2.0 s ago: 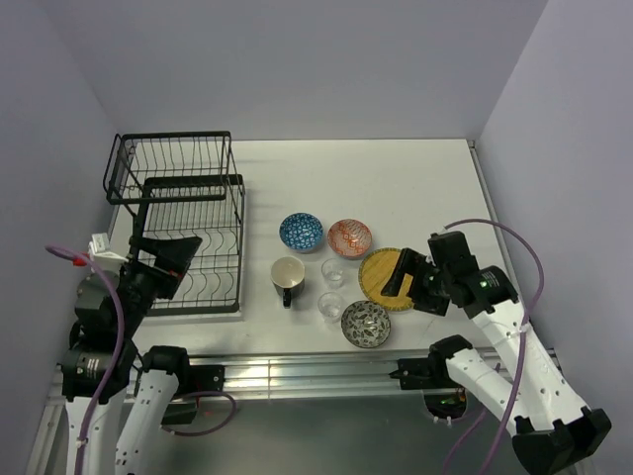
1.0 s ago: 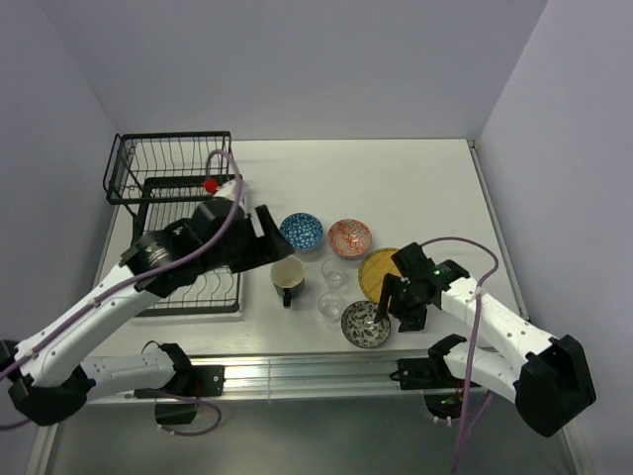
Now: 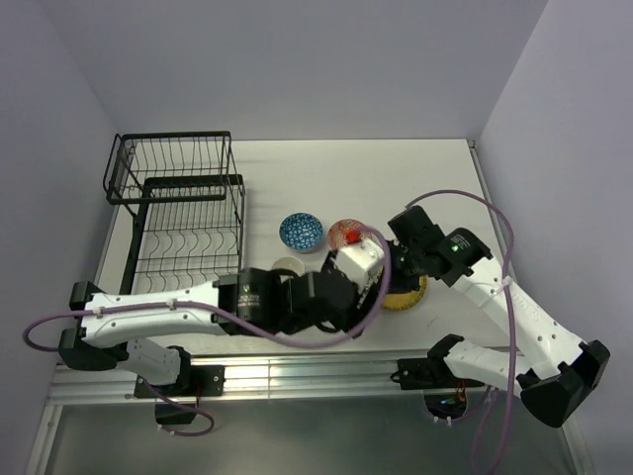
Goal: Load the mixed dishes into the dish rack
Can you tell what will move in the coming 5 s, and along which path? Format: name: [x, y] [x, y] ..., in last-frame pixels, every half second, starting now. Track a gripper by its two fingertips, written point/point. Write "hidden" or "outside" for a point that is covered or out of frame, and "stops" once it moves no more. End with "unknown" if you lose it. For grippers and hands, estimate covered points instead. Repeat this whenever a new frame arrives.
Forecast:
pink bowl with black floral interior: hidden [350, 298] [349, 300] [350, 303] [350, 306] [344, 307] [334, 311] hidden [245, 257] [242, 258] [229, 257]
robot's left gripper: [352, 289]/[376, 310] [363, 301]/[375, 325] [360, 322]/[373, 359] [361, 326]/[369, 348] [366, 331]/[368, 335] [363, 325]/[365, 329] [348, 329]/[350, 333] [310, 283]/[314, 286] [257, 251]/[261, 251] [249, 246]/[252, 245] [234, 242]/[235, 240]
robot's right gripper: [378, 291]/[378, 291] [375, 311]/[375, 311] [373, 310]/[373, 310] [375, 313]/[375, 313] [377, 311]/[377, 311] [371, 306]/[373, 306] [354, 291]/[373, 292] [352, 266]/[375, 268] [357, 262]/[379, 263] [358, 278]/[378, 279] [355, 283]/[374, 284]

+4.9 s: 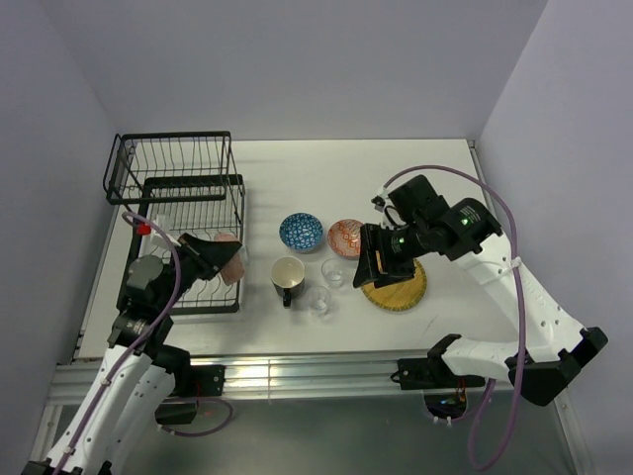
pink bowl with black floral interior: [230, 257] [216, 252] [212, 249] [208, 246] [209, 238] [216, 231] [221, 229] stops
robot's left gripper: [237, 243]/[238, 242] [216, 236]/[216, 235] [215, 236]/[215, 235] [204, 229]/[204, 228] [204, 217]/[203, 215] [212, 214]/[212, 212] [219, 214]/[218, 211] [218, 205]/[218, 203] [221, 211]/[221, 209] [225, 219]/[225, 211] [224, 230]/[226, 213]
robot's right gripper: [355, 283]/[374, 284] [355, 286]/[374, 286] [356, 289]/[375, 288] [359, 292]/[377, 292] [358, 293]/[376, 293] [356, 291]/[375, 292] [355, 289]/[374, 290] [356, 286]/[375, 287] [357, 285]/[376, 286] [357, 285]/[375, 286] [346, 258]/[365, 262]

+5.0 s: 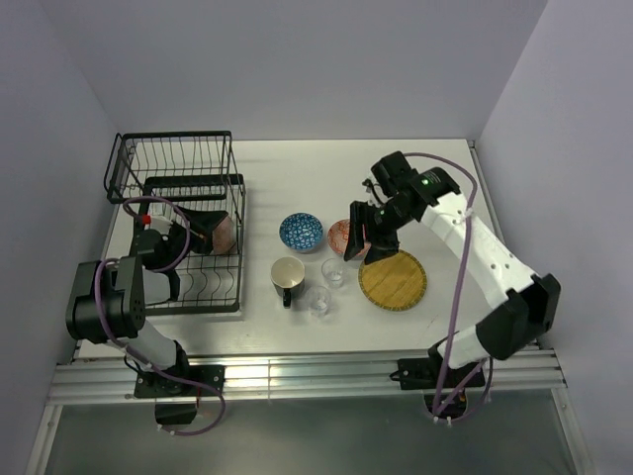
blue zigzag bowl with orange interior: [349, 238] [349, 238] [349, 239] [349, 240] [350, 236] [340, 226] [321, 266] hidden hidden [250, 252] [241, 256]
robot's left gripper: [224, 230]/[226, 213] [217, 238]/[218, 220] [208, 236]/[211, 219] [209, 238]/[212, 224] [211, 220]/[217, 210] [269, 204]/[284, 215] [327, 268]/[335, 294] [323, 292]/[331, 320] [331, 300]/[331, 302] [280, 273]/[281, 275] [244, 252]/[245, 252]
robot's right gripper: [346, 258]/[365, 262] [359, 234]/[377, 239] [359, 240]/[375, 245] [365, 250]/[370, 251] [368, 245]/[369, 246] [367, 225]/[368, 225] [338, 269]/[339, 269] [335, 281]/[336, 281] [338, 279]/[338, 279] [334, 236]/[353, 238] [349, 245]/[367, 248]

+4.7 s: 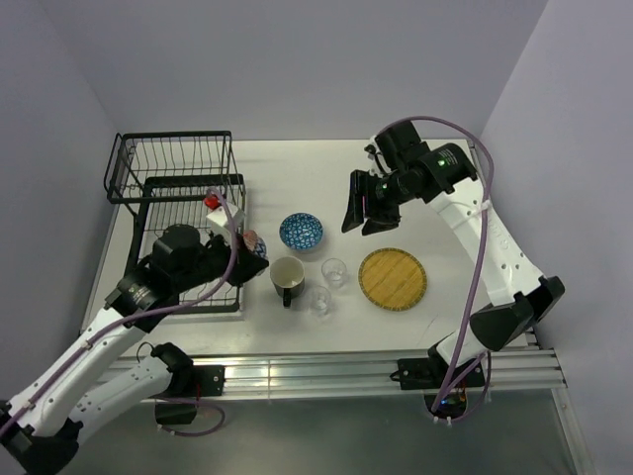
blue zigzag bowl with orange interior: [250, 252] [236, 257] [222, 262] [206, 254] [188, 258] [188, 252] [187, 236] [197, 230] stops
robot's left gripper: [266, 260]/[267, 261] [231, 247]/[232, 247] [225, 253]/[225, 253] [207, 241]/[208, 240] [189, 244]/[189, 243] [186, 238]/[186, 238] [179, 216]/[179, 215] [195, 214]/[195, 213] [196, 213]/[196, 212] [198, 217]/[198, 215] [195, 227]/[198, 210]
robot's right gripper: [343, 230]/[362, 232] [350, 247]/[367, 249] [350, 255]/[367, 257] [349, 263]/[365, 265] [342, 264]/[358, 265] [338, 270]/[354, 270] [337, 272]/[352, 272] [336, 272]/[351, 272] [335, 271]/[351, 271] [335, 270]/[350, 271] [327, 265]/[343, 266]

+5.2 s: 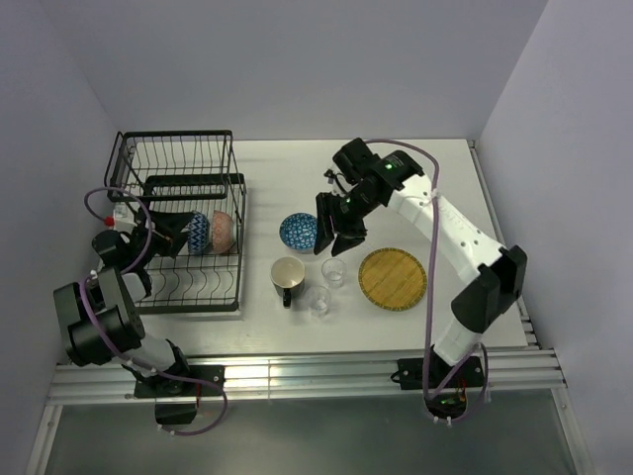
red diamond bowl with blue interior: [301, 232] [301, 232] [301, 229] hidden [342, 255] [342, 259] [335, 256] [325, 248] hidden [206, 261] [199, 263]
robot's left gripper: [190, 232]/[192, 214] [179, 242]/[184, 227] [184, 193]/[193, 181] [294, 172]/[316, 181] [327, 236]/[350, 265] [331, 245]/[352, 277] [326, 257]/[346, 291] [327, 272]/[341, 297] [320, 272]/[322, 274] [245, 246]/[247, 247] [209, 248]/[211, 247]
robot's right gripper: [316, 252]/[332, 253] [323, 233]/[337, 235] [318, 240]/[318, 240] [331, 224]/[331, 224] [353, 253]/[353, 253] [359, 267]/[359, 267] [352, 266]/[352, 266] [342, 266]/[342, 266] [326, 255]/[341, 256] [327, 243]/[345, 244] [334, 272]/[351, 272]

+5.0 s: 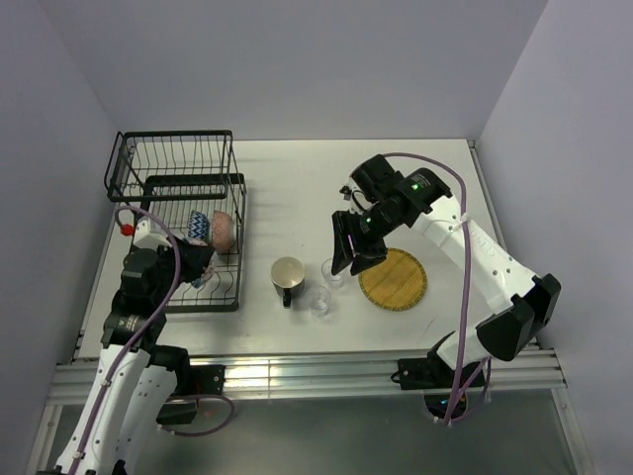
red diamond bowl with blue interior: [199, 263] [194, 271] [175, 259] [174, 247] [164, 231] [167, 235] [163, 233] [161, 230] [166, 234] stops
robot's left gripper: [209, 248]/[211, 247] [192, 253]/[193, 251] [167, 241]/[167, 239] [166, 230]/[166, 228] [159, 214]/[159, 212] [161, 219]/[160, 217] [159, 215]/[159, 213] [158, 213]/[158, 212] [163, 218]/[162, 216] [163, 217]/[163, 215] [162, 226]/[162, 213]
robot's right gripper: [334, 272]/[351, 272] [334, 278]/[351, 278] [335, 286]/[351, 285] [334, 288]/[350, 288] [333, 288]/[349, 287] [328, 286]/[344, 285] [324, 282]/[340, 282] [321, 280]/[337, 280] stops

